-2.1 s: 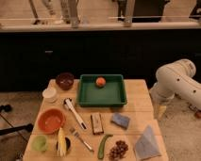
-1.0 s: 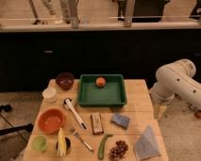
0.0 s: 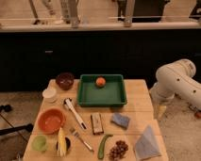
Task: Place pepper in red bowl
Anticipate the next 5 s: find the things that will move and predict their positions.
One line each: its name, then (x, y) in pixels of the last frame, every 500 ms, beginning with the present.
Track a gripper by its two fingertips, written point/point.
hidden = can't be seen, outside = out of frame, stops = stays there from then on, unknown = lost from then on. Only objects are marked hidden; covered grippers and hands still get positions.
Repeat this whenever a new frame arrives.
robot's right gripper: (155, 117)/(149, 95) (155, 117)/(149, 95) (155, 117)/(149, 95) (156, 116)/(149, 93) (145, 111)/(132, 92) (142, 120)/(126, 100) (134, 130)/(116, 111) (134, 130)/(115, 111) (130, 132)/(110, 115) (115, 137)/(93, 125) (107, 142)/(85, 132)

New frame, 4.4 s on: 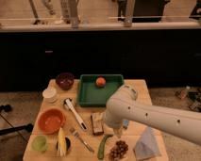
green pepper: (103, 146) (103, 146) (103, 146) (103, 146) (103, 146) (103, 146) (103, 146) (103, 146) (104, 146) (104, 145) (104, 139)
robot's right gripper: (117, 136)/(95, 123) (109, 141)/(86, 131) (104, 144)/(82, 135) (103, 145)/(84, 138) (103, 146)/(87, 140) (103, 145)/(88, 139) (106, 145)/(91, 140) (109, 147)/(95, 141) (105, 144)/(100, 142) (105, 142)/(103, 141) (106, 136)/(105, 135)

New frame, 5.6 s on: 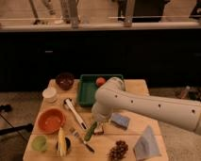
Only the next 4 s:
green pepper: (92, 130) (89, 129) (88, 127) (75, 118) (66, 115) (57, 114) (54, 115) (52, 115) (52, 115)
robot's right gripper: (96, 126)/(94, 125) (93, 125)/(91, 124) (91, 124)/(90, 123) (78, 114)/(77, 113) (68, 112)/(67, 111) (59, 111)/(58, 110) (54, 111)/(53, 110) (54, 111)/(53, 111) (57, 113)/(51, 109)

